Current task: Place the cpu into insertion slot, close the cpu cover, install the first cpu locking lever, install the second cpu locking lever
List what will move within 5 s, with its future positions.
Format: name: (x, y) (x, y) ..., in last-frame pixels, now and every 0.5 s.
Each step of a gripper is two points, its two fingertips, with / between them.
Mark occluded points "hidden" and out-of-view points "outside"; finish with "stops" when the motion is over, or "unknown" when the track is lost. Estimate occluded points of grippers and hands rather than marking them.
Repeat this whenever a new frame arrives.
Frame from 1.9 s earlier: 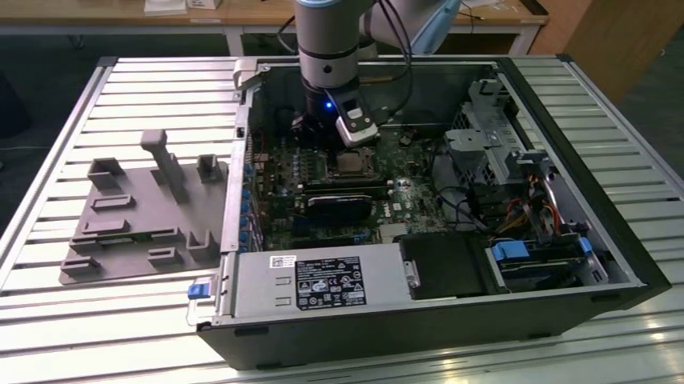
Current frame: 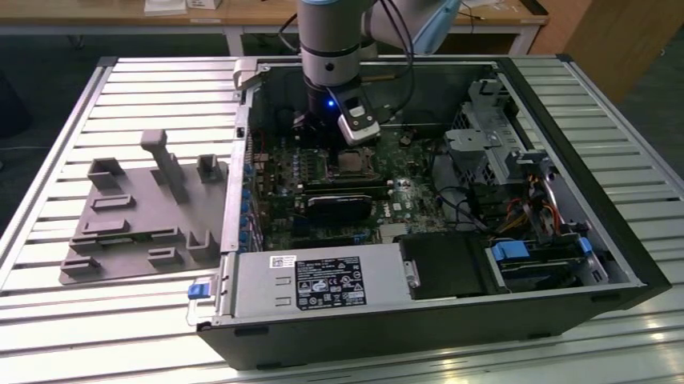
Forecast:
gripper: (334, 165)/(333, 165) (334, 163)/(334, 163) (334, 161)/(334, 161) (336, 161)/(336, 161) (343, 161)/(343, 161) (347, 161)/(347, 161) (347, 159)/(347, 159) (348, 156)/(348, 156) (348, 152)/(348, 152) stops

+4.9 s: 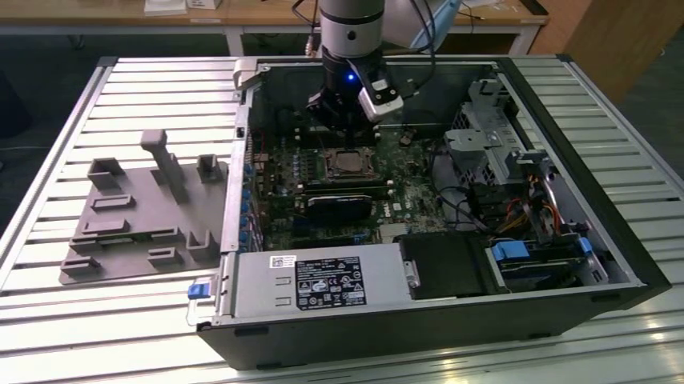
gripper: (349, 149)/(348, 149) (349, 149)/(348, 149) (349, 148)/(348, 148) (349, 145)/(349, 145) (348, 144)/(348, 144) (341, 144)/(340, 144) (332, 145)/(331, 145) (323, 145)/(322, 145) (316, 145)/(315, 145) (313, 143)/(313, 143) (311, 140)/(311, 140)

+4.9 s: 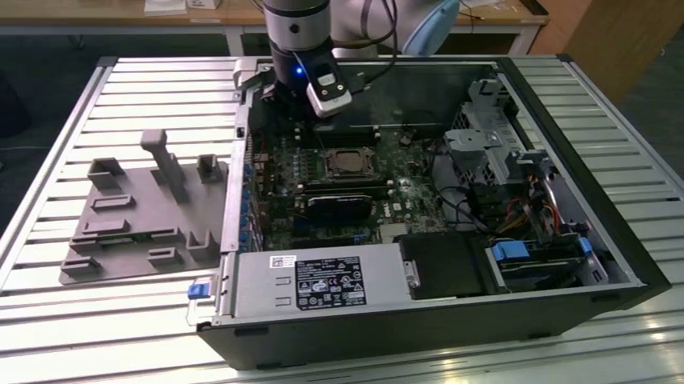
metal cpu locking lever: (321, 140) (321, 140) (321, 140) (321, 140) (326, 140) (331, 140) (337, 141) (342, 141) stops
gripper: (312, 140)/(311, 140) (309, 137)/(309, 137) (308, 132)/(308, 132) (308, 128)/(307, 128) (308, 129)/(308, 129) (314, 130)/(313, 130) (324, 130)/(324, 130) (333, 130)/(333, 130) (334, 130)/(334, 130) (337, 131)/(336, 131) (341, 132)/(340, 132)

